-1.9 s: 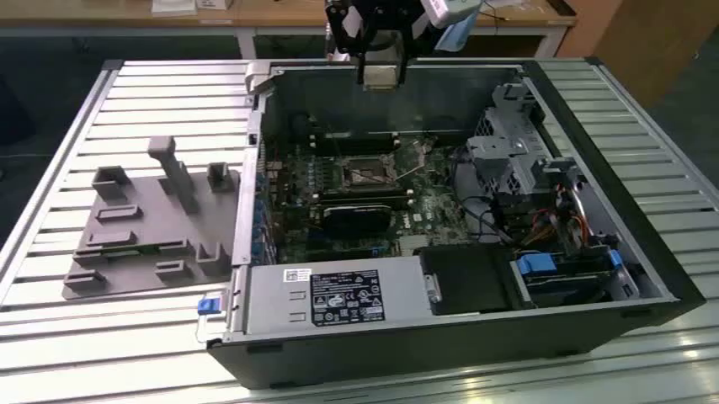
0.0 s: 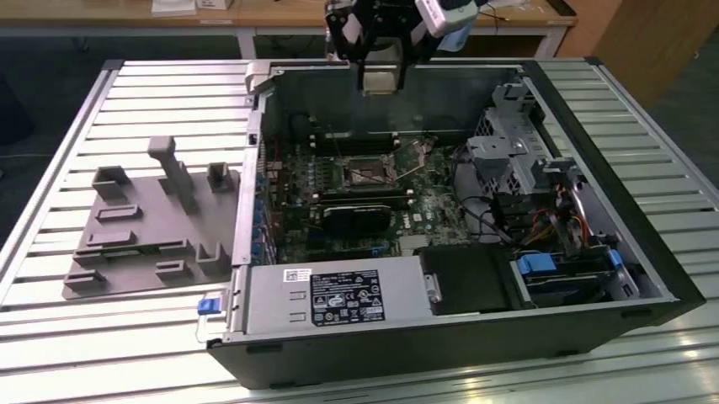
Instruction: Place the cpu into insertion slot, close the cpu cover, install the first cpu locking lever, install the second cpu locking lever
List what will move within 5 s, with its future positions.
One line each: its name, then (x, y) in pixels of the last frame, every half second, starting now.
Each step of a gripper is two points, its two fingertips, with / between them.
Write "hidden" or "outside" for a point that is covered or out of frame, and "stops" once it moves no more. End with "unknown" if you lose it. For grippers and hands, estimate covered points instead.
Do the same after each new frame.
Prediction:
silver CPU chip: (380, 82) (379, 88) (378, 94) (377, 99) (377, 104) (376, 109) (376, 114) (376, 119) (375, 125) (375, 130) (374, 135)
gripper: (395, 96)/(362, 96) (394, 101)/(362, 101) (393, 107)/(361, 107) (392, 112)/(361, 112) (391, 117)/(361, 117) (391, 121)/(360, 121) (390, 125)/(360, 126) (389, 130)/(360, 130) (389, 135)/(359, 135) (388, 139)/(359, 140) (387, 143)/(359, 144)

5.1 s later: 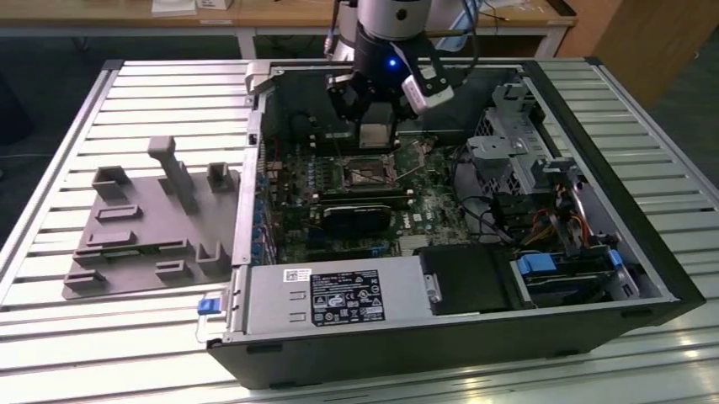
gripper: (387, 144)/(359, 145) (387, 148)/(359, 148) (387, 150)/(359, 149) (388, 153)/(360, 150) (389, 154)/(361, 149) (390, 156)/(362, 149) (390, 157)/(364, 149) (391, 158)/(365, 149) stops

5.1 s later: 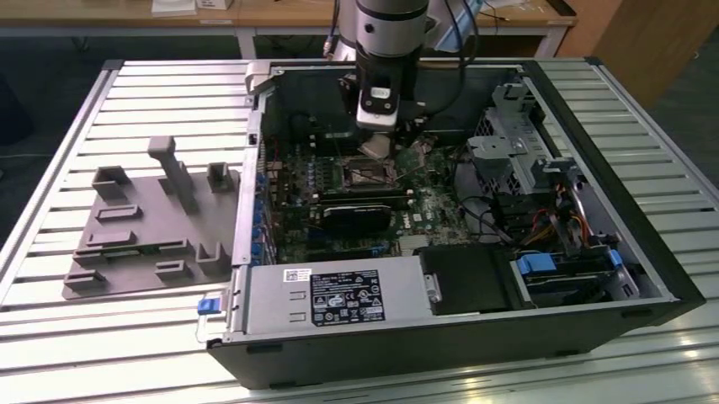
gripper: (391, 163)/(369, 149) (391, 164)/(371, 149) (391, 166)/(372, 149) (391, 167)/(374, 150) (390, 169)/(375, 150) (390, 170)/(376, 151) (389, 172)/(378, 152) (388, 174)/(379, 153) stops

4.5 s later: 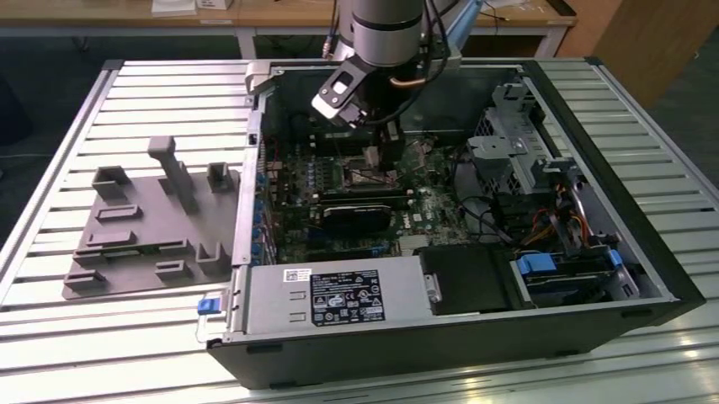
silver CPU chip: (377, 155) (377, 156) (376, 158) (375, 159) (374, 161) (372, 162) (371, 164) (370, 165) stops
gripper: (385, 176)/(379, 156) (384, 177)/(378, 156) (382, 177)/(377, 157) (380, 178)/(375, 158) (378, 180)/(374, 159) (376, 181)/(371, 161) (374, 182)/(369, 162) (372, 183)/(368, 163) stops

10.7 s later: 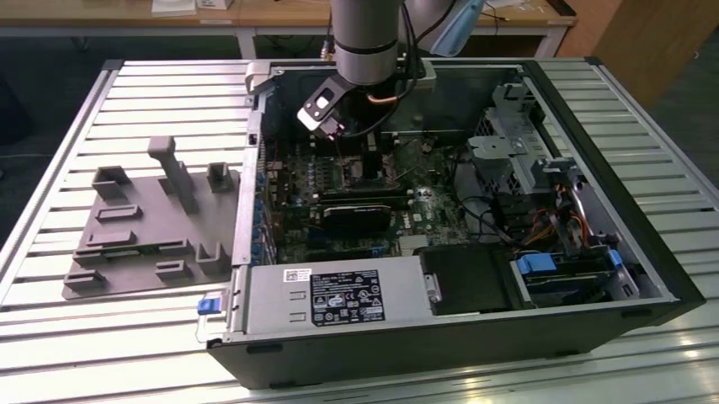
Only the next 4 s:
gripper: (369, 184)/(366, 161) (369, 184)/(366, 161) (369, 181)/(366, 165) (368, 176)/(367, 170) (368, 173)/(368, 173) (368, 173)/(368, 172) (368, 169)/(368, 169) (369, 164)/(369, 164) (369, 158)/(369, 158)

